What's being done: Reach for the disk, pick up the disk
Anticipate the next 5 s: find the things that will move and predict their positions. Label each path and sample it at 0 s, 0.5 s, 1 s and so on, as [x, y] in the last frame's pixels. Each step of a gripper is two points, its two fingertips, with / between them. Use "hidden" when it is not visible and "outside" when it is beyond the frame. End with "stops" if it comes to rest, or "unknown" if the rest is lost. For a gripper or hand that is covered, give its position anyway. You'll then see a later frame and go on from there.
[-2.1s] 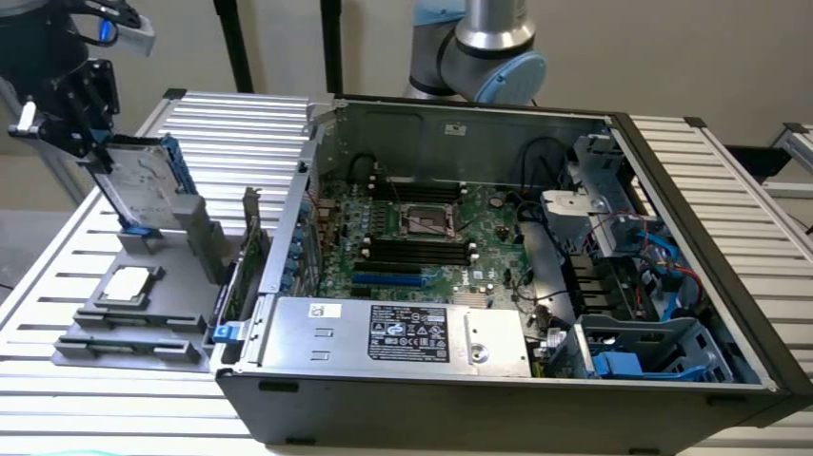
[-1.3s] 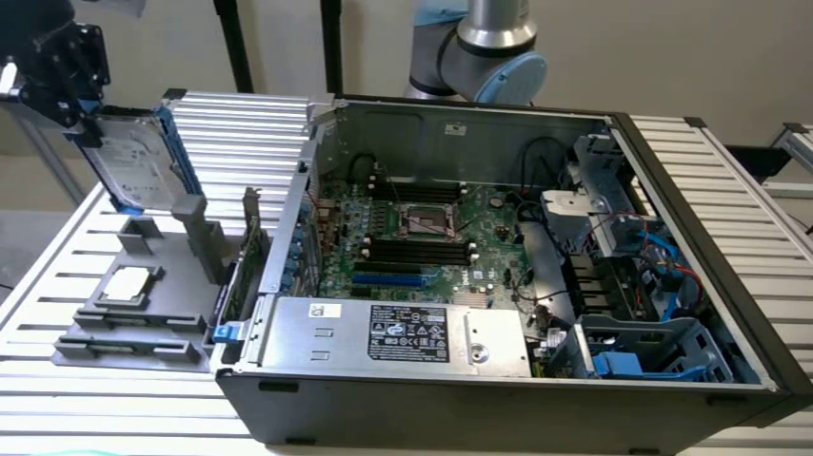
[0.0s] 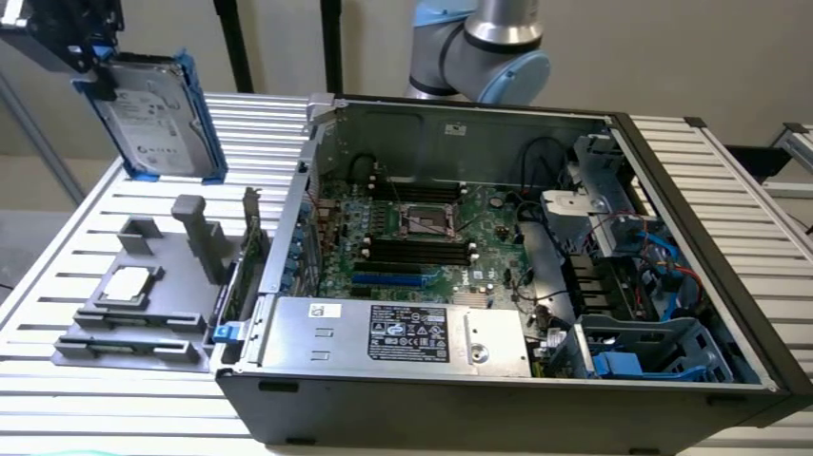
hard disk in blue caddy: [154, 118] [165, 100] [178, 86] [194, 76] [210, 65] [234, 64] [258, 65] [283, 68] [308, 72] [335, 77] [363, 82]
black robot gripper: [102, 98]/[108, 87] [111, 78]/[118, 68] [124, 60]/[130, 52] [141, 46]/[146, 38] [158, 32]/[163, 24] [182, 31]/[187, 23] [209, 35]/[213, 26] [236, 39]/[240, 30] [264, 43]/[267, 34] [293, 48]/[296, 39] [322, 53]/[324, 44]

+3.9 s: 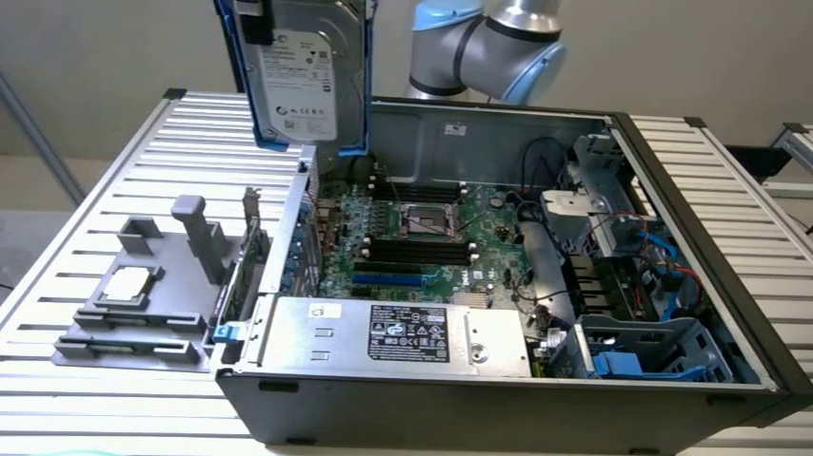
hard disk in blue caddy: [302, 71] [330, 76] [357, 81] [385, 86] [412, 91] [440, 96] [471, 105] [498, 112] [526, 120] [556, 129] [584, 139]
black robot gripper: [258, 42]/[262, 33] [287, 47]/[290, 38] [316, 52]/[318, 43] [345, 57]/[347, 48] [375, 63]/[375, 52] [404, 69]/[403, 58] [437, 78]/[435, 67] [465, 86]/[462, 75] [495, 95]/[492, 84] [526, 106]/[522, 94] [556, 117]/[551, 104]

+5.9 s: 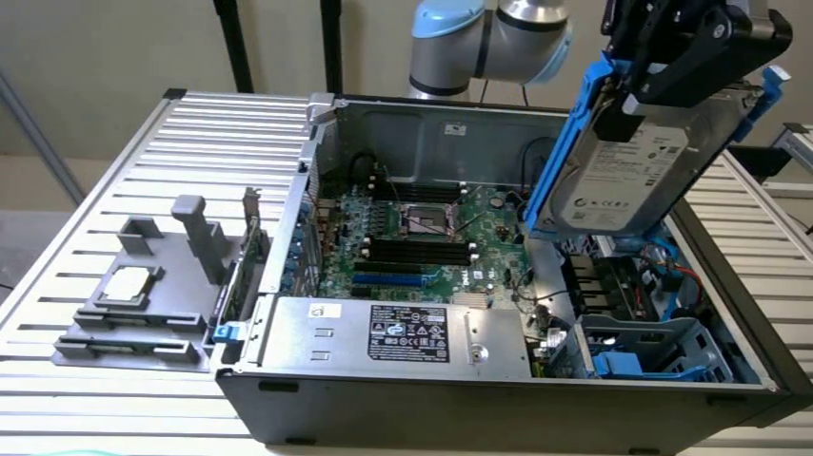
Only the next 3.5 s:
hard disk in blue caddy: [639, 157] [668, 168] [694, 180] [725, 195] [743, 216] [752, 231] [755, 239] [755, 246]
black robot gripper: [614, 137]/[606, 123] [639, 147]/[631, 133] [670, 158]/[661, 143] [713, 171]/[703, 156] [734, 194]/[723, 179] [745, 212]/[735, 196] [748, 222]/[738, 205] [748, 228]/[738, 212]

